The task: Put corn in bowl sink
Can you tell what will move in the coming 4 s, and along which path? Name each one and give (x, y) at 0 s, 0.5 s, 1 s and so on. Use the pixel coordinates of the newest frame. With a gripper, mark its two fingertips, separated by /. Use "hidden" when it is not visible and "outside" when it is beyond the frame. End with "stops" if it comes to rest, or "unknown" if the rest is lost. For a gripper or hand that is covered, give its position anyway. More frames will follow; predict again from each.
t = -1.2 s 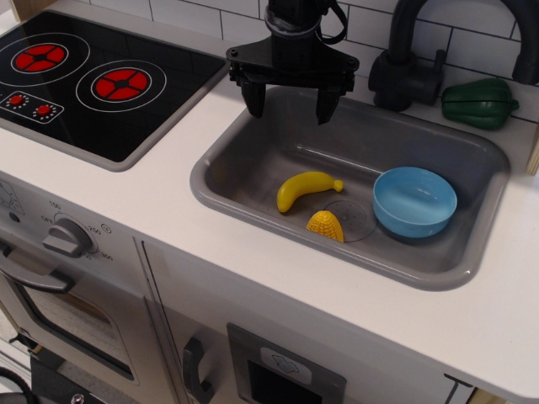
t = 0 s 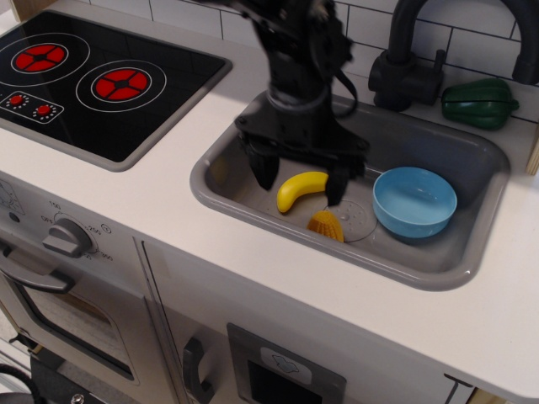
yellow toy corn: (325, 232) (325, 232) (325, 232) (334, 219) (349, 196) (378, 168) (403, 173) (416, 191) (422, 203)
black robot gripper: (266, 189)/(333, 205) (277, 207)/(342, 225) (288, 224)/(352, 244) (304, 218)/(363, 235) (324, 198)/(375, 208) (355, 173)/(403, 176) (381, 178)/(427, 180) (393, 194)/(450, 198) (397, 204)/(465, 210)

